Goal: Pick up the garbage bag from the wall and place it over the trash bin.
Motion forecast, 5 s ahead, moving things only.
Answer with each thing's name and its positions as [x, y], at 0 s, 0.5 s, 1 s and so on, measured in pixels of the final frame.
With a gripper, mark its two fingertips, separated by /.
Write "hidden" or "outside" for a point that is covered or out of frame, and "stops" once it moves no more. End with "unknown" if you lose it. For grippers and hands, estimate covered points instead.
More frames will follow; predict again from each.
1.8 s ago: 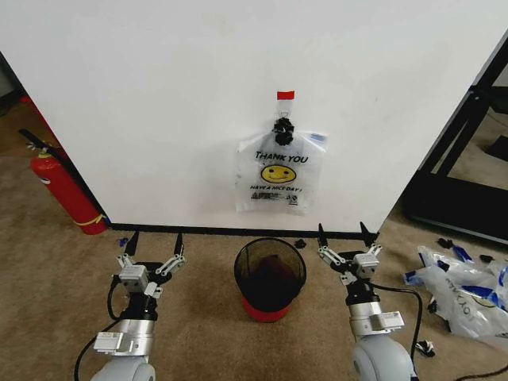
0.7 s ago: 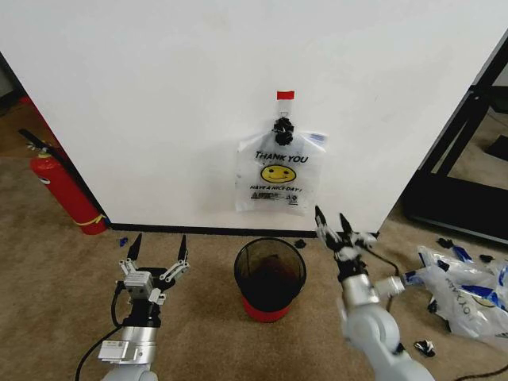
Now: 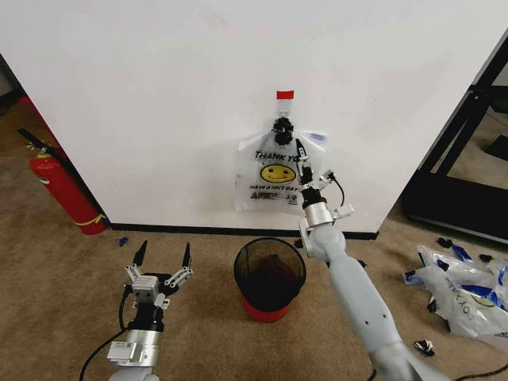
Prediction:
translucent smiley plastic bag with blue handles: [280, 171] [280, 171] [279, 170] [279, 170] [279, 171] [279, 171] [279, 171] [278, 171] [278, 173] [277, 178] [276, 183]
robot's right gripper: [297, 155]/[298, 141] [287, 150]/[288, 137] [282, 144]/[283, 134] [283, 137]/[283, 133] [284, 142]/[284, 135] [286, 141]/[286, 135] [284, 140]/[284, 140] [279, 154]/[279, 154] [271, 185]/[271, 185] [271, 219]/[271, 219] [275, 246]/[275, 246]

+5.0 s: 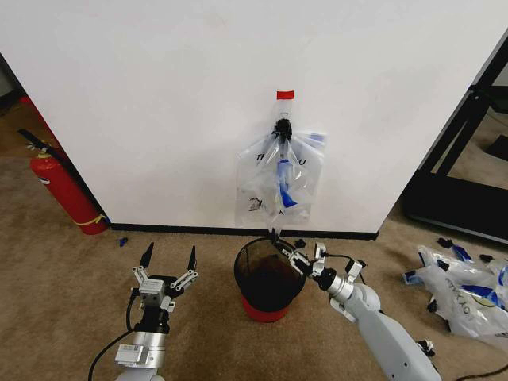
translucent smiley plastic bag with blue handles: [276, 183] [271, 194] [275, 190] [275, 182] [275, 180] [275, 180] [275, 180] [276, 180] [276, 178] stops
robot's left gripper: [153, 245]/[191, 248] [152, 245]/[190, 248] [152, 245]/[190, 248] [148, 246]/[186, 249] [151, 245]/[188, 248] [151, 245]/[188, 248] [152, 245]/[189, 248] [152, 245]/[189, 247] [156, 226]/[193, 231] [190, 199]/[215, 224] [218, 169]/[239, 194]
robot's right gripper: [275, 246]/[275, 246] [271, 268]/[271, 268] [277, 250]/[277, 250] [282, 238]/[279, 243] [300, 215]/[289, 235] [297, 194]/[276, 213] [288, 190]/[276, 202] [285, 201]/[284, 202] [297, 192]/[297, 192] [305, 183]/[304, 183] [305, 182]/[305, 182]

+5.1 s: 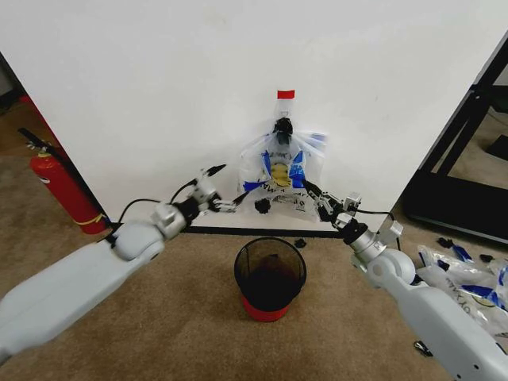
translucent smiley plastic bag with blue handles: [277, 175] [282, 175] [281, 175] [279, 175] [277, 176] [273, 182] [268, 207] [271, 215] [274, 217] [275, 229] [275, 242]
robot's left gripper: [227, 166]/[248, 190] [263, 160]/[278, 188] [257, 168]/[265, 190] [256, 168]/[261, 185] [252, 175]/[254, 180] [247, 184]/[247, 184] [225, 204]/[225, 204] [225, 188]/[225, 188] [208, 185]/[208, 185] [218, 214]/[218, 214] [230, 222]/[231, 222]
robot's right gripper: [304, 182]/[304, 182] [311, 179]/[311, 179] [309, 180]/[309, 180] [307, 180]/[307, 180] [307, 178]/[307, 178] [310, 191]/[310, 191] [307, 246]/[307, 246] [317, 193]/[317, 193] [323, 184]/[323, 184] [316, 200]/[316, 200] [324, 202]/[324, 202]

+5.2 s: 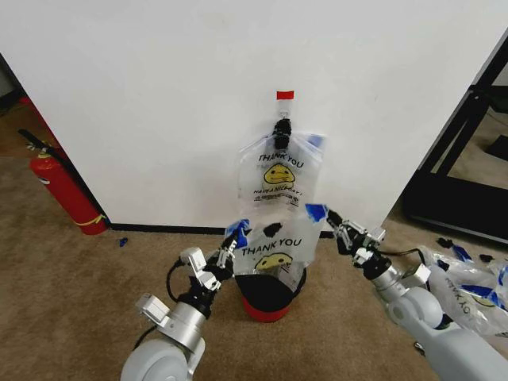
translucent smiley plastic bag with blue handles: [275, 247] [277, 252] [277, 257] [275, 261] [270, 268] [271, 272] [272, 276] [272, 281] [271, 290] [272, 292] [273, 293]
robot's left gripper: [238, 233]/[238, 233] [247, 251]/[248, 251] [266, 236]/[266, 236] [254, 248]/[254, 248] [245, 266]/[245, 266] [251, 268]/[251, 268] [256, 260]/[256, 260] [227, 269]/[227, 269] [223, 301]/[223, 302] [231, 309]/[231, 309] [227, 307]/[227, 307]
robot's right gripper: [323, 210]/[323, 211] [315, 235]/[315, 235] [329, 221]/[329, 222] [319, 240]/[319, 240] [313, 266]/[313, 266] [325, 243]/[325, 243] [306, 275]/[306, 275] [328, 282]/[328, 282] [330, 307]/[330, 307] [331, 318]/[331, 318] [334, 293]/[334, 294]

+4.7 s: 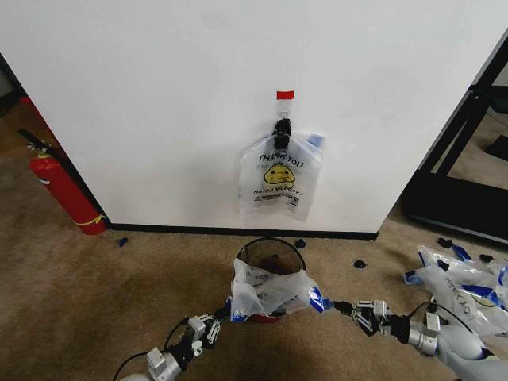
robot's left gripper: [230, 308]/[230, 308] [229, 306]/[229, 306] [235, 306]/[235, 306] [235, 305]/[235, 305] [235, 305]/[235, 305] [234, 306]/[234, 306] [234, 306]/[234, 306] [238, 304]/[238, 304] [236, 299]/[237, 299] [233, 301]/[234, 301] [203, 307]/[217, 317]
robot's right gripper: [333, 305]/[333, 305] [332, 289]/[332, 289] [334, 303]/[334, 307] [326, 297]/[325, 318] [324, 294]/[321, 319] [322, 303]/[322, 309] [327, 305]/[327, 305] [327, 288]/[327, 288] [317, 270]/[317, 270] [314, 271]/[311, 275] [339, 290]/[337, 312]

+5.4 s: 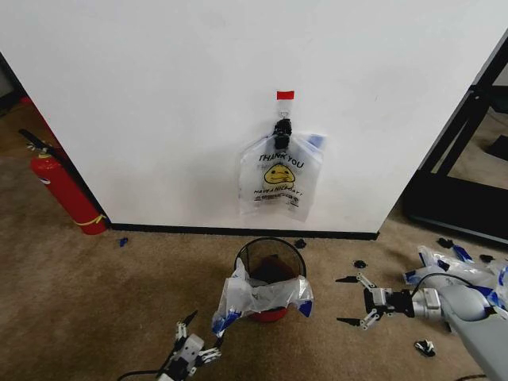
translucent smiley plastic bag with blue handles: [260, 297] [259, 296] [258, 295] [258, 294] [260, 295] [264, 293] [266, 284] [266, 286] [267, 290] stops
robot's left gripper: [198, 313]/[223, 331] [198, 306]/[222, 322] [189, 296]/[217, 314] [207, 291]/[232, 315] [209, 293]/[233, 316] [224, 291]/[254, 316] [229, 288]/[260, 313] [230, 291]/[260, 317] [231, 291]/[261, 316] [213, 232]/[239, 251] [229, 220]/[248, 236]
robot's right gripper: [336, 284]/[339, 317] [316, 279]/[314, 313] [299, 280]/[297, 317] [287, 272]/[282, 306] [285, 254]/[271, 282] [291, 243]/[273, 262] [289, 232]/[270, 247] [289, 233]/[269, 247] [311, 240]/[298, 264] [318, 198]/[291, 212] [360, 186]/[325, 193]

